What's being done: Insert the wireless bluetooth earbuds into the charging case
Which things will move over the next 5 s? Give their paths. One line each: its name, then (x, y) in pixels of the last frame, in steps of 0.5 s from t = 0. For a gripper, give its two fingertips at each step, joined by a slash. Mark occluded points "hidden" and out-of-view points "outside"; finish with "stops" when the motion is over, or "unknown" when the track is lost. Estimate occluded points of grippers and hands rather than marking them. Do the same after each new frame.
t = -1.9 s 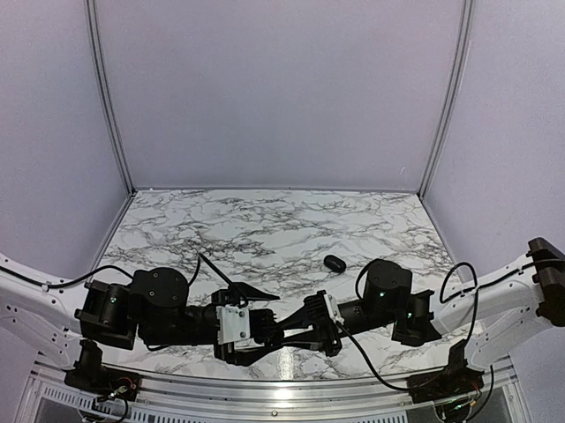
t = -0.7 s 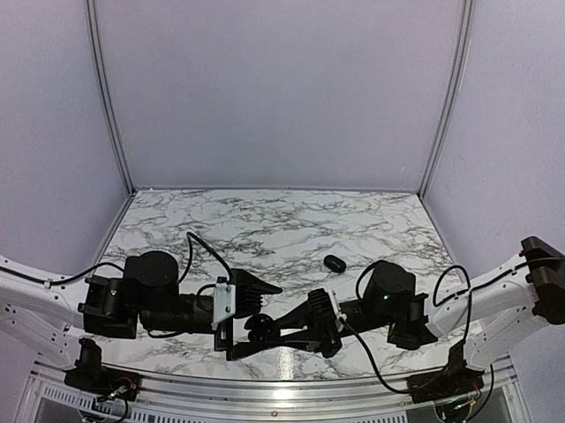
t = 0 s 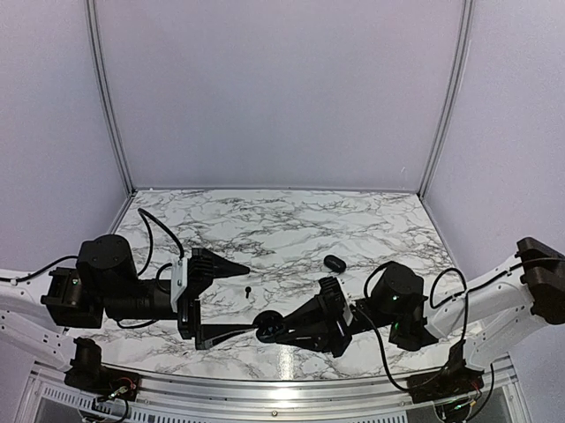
round black charging case: (269, 326) (291, 292) (294, 291) (293, 290) (293, 291) (294, 292) (296, 291) (299, 293) (300, 285) stops
robot's left gripper: (247, 270)/(254, 325) (210, 310)/(227, 328) (200, 297)/(222, 302) (174, 306)/(202, 307) (219, 274)/(238, 276) (241, 284)/(252, 288) (239, 289)/(246, 291) (239, 285)/(241, 286) (231, 247)/(232, 247) (212, 314)/(213, 315) (203, 328)/(211, 332)
robot's right gripper: (276, 336)/(273, 325) (296, 299)/(297, 292) (297, 297)/(299, 292) (298, 294)/(301, 290) (294, 298)/(297, 294) (295, 294)/(298, 290) (297, 298)/(300, 294) (301, 299)/(303, 294) (304, 291)/(305, 283) (306, 292)/(307, 285) (306, 296)/(307, 289)

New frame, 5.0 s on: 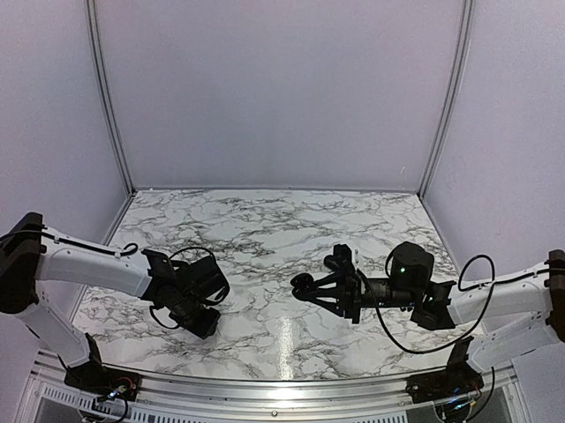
round black charging case: (303, 286) (304, 287) (305, 289) (305, 289) (302, 288) (296, 286) (288, 277) (279, 258) (278, 252) stops
small black earbud: hidden hidden (203, 331) hidden (217, 257) (223, 256) (236, 255) (255, 257) (266, 248) hidden hidden
robot's left gripper: (203, 327)/(212, 332) (204, 326)/(212, 331) (205, 325)/(211, 329) (206, 325)/(209, 327) (214, 281)/(218, 283) (216, 240)/(219, 243) (238, 252)/(240, 257) (253, 249)/(255, 253) (264, 240)/(267, 244) (271, 245)/(274, 248) (271, 244)/(275, 247)
robot's right gripper: (306, 296)/(308, 289) (307, 297)/(308, 290) (309, 298)/(310, 290) (309, 299)/(310, 292) (308, 297)/(309, 288) (298, 300)/(299, 289) (287, 289)/(289, 278) (279, 269)/(284, 260) stops

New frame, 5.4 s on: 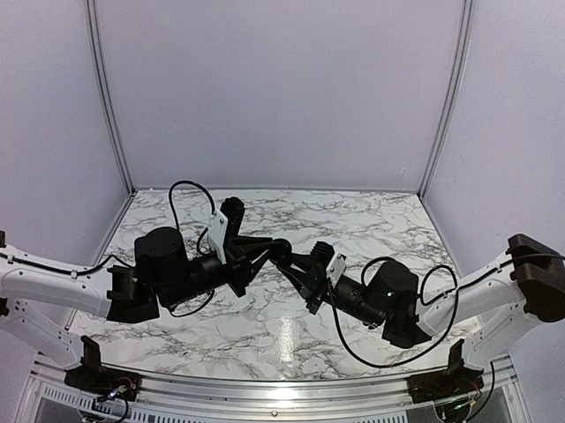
round black charging case: (279, 252) (282, 250) (286, 250) (292, 248) (288, 261) (280, 278) (279, 284) (272, 301) (266, 286) (264, 272) (266, 277)
robot's left gripper: (272, 243)/(275, 246) (278, 243)/(281, 246) (277, 244)/(287, 252) (270, 237)/(291, 256) (247, 219)/(272, 240) (257, 237)/(279, 262) (259, 261)/(275, 298) (248, 256)/(266, 288) (239, 248)/(260, 282) (197, 243)/(226, 249) (193, 246)/(222, 249)
robot's right gripper: (279, 263)/(285, 255) (283, 258)/(289, 251) (286, 258)/(292, 251) (290, 259)/(296, 251) (288, 271)/(293, 262) (279, 302)/(281, 291) (283, 293)/(285, 283) (277, 313)/(276, 302) (269, 291)/(269, 283) (267, 276)/(270, 273) (268, 278)/(276, 275)

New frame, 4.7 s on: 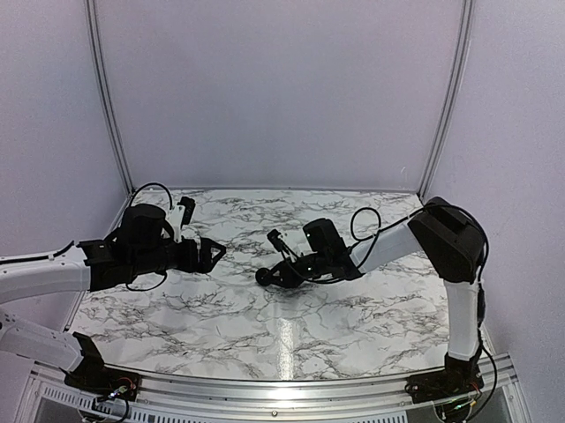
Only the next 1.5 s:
robot's left gripper: (195, 246)/(223, 250) (190, 246)/(218, 247) (154, 226)/(179, 215) (148, 266)/(172, 253)
robot's right gripper: (266, 278)/(270, 276) (271, 271)/(284, 264) (326, 210)/(348, 205) (367, 248)/(391, 248)

